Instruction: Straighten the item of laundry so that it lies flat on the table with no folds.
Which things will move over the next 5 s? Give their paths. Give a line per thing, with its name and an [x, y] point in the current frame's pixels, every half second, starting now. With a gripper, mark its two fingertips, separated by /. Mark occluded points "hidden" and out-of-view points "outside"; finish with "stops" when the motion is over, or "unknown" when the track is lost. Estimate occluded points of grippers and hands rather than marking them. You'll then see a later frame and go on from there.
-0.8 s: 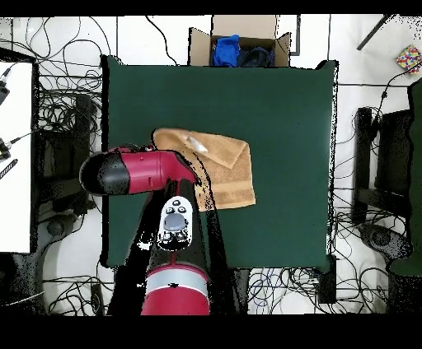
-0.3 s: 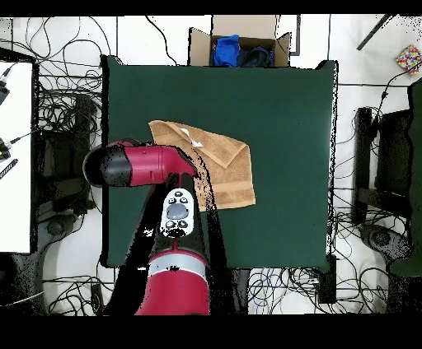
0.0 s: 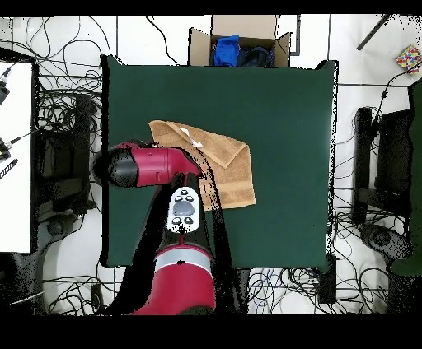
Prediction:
gripper: [149, 144]/[149, 144] [183, 137]/[195, 137] [208, 139]/[220, 139] [204, 146]/[216, 145] [205, 144]/[217, 143] [211, 144]/[223, 142] [212, 148]/[224, 146] [212, 158]/[223, 156] [210, 169]/[221, 166] [208, 176]/[219, 172] [203, 179]/[213, 175]

